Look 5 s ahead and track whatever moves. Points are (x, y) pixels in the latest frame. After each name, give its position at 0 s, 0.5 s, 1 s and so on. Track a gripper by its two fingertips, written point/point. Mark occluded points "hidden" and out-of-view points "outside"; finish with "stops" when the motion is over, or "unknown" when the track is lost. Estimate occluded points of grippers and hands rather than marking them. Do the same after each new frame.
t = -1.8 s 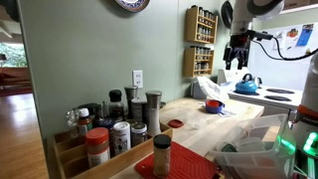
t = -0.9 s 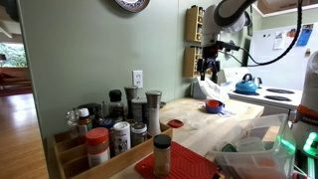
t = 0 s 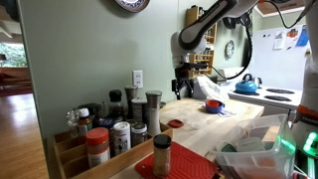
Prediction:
small clear plastic cup: (185, 119) (185, 119) (185, 119) (185, 119) (185, 119) (185, 119) (185, 118) (180, 108) (176, 105) (174, 105) (173, 106)
gripper: (190, 98)/(180, 100) (190, 98)/(180, 100) (187, 105)/(177, 108) (188, 109)/(178, 113) (188, 112)/(178, 116) (189, 113)/(180, 117) (189, 113)/(182, 117) (184, 105)/(176, 107) (180, 101)/(173, 103) (179, 103)/(172, 104) (177, 106)/(172, 108)

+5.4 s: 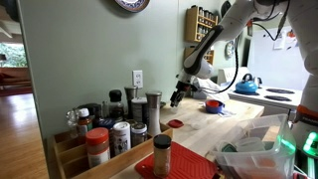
small clear plastic cup: (171, 107) (175, 108) (179, 108) (183, 108) (184, 107) (184, 107) (183, 107) (185, 106) (186, 105) (183, 104) (180, 103)
gripper: (175, 106)/(171, 108) (181, 108)/(177, 109) (185, 106)/(181, 108) (191, 105)/(187, 107) (196, 103)/(191, 105) (194, 101)/(189, 102) (190, 101)/(183, 102) (190, 102)/(182, 103) (193, 100)/(185, 101) (192, 100)/(185, 101) (184, 102)/(177, 100)

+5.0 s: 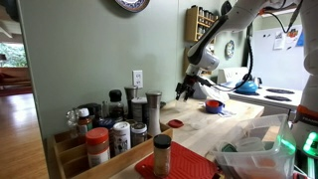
gripper: (184, 102)/(177, 100) (183, 106)/(177, 103) (187, 106)/(179, 102) (189, 103)/(181, 101) (188, 101)/(181, 101) (188, 94)/(182, 96) (187, 91)/(181, 93) (183, 92)/(181, 95) (180, 96)/(183, 100) (178, 100)/(185, 105) (176, 102)/(183, 107)

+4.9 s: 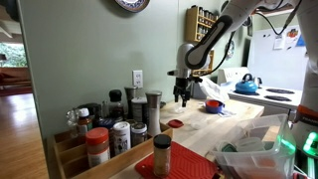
small clear plastic cup: (178, 109) (178, 109) (179, 109) (177, 108) (174, 106) (172, 105) (171, 105) (169, 104) (168, 106) stops
gripper: (177, 102)/(184, 107) (176, 105)/(183, 109) (176, 106)/(183, 110) (177, 106)/(182, 109) (174, 105)/(178, 107) (171, 105)/(175, 105) (169, 104)/(172, 104) (167, 105)/(172, 105) (163, 103)/(167, 104) (163, 104)/(169, 104) (166, 101)/(172, 103)

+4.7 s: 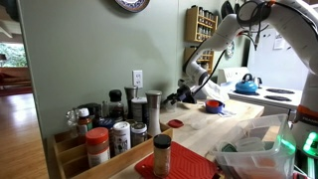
gripper: (165, 103)/(172, 104) (166, 97)/(173, 99) (170, 89)/(175, 92) (171, 88)/(175, 91) (175, 88)/(179, 90) (190, 97)/(193, 100) (190, 89)/(194, 88) (190, 90)/(194, 88) (191, 98)/(195, 96) (194, 105)/(197, 104) (194, 110)/(196, 110)

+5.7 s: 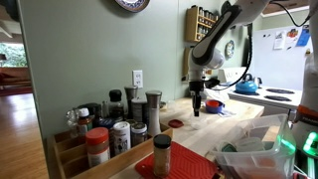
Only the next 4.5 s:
small clear plastic cup: (196, 122) (193, 114) (193, 107) (196, 106) (195, 108) (193, 111) (190, 111) stops
gripper: (196, 116)/(197, 116) (193, 110)/(194, 111) (193, 100)/(193, 101) (195, 99)/(195, 100) (194, 101)/(194, 102) (191, 99)/(192, 106) (190, 97)/(189, 107) (188, 97)/(183, 104) (189, 96)/(182, 102) (194, 94)/(184, 98)

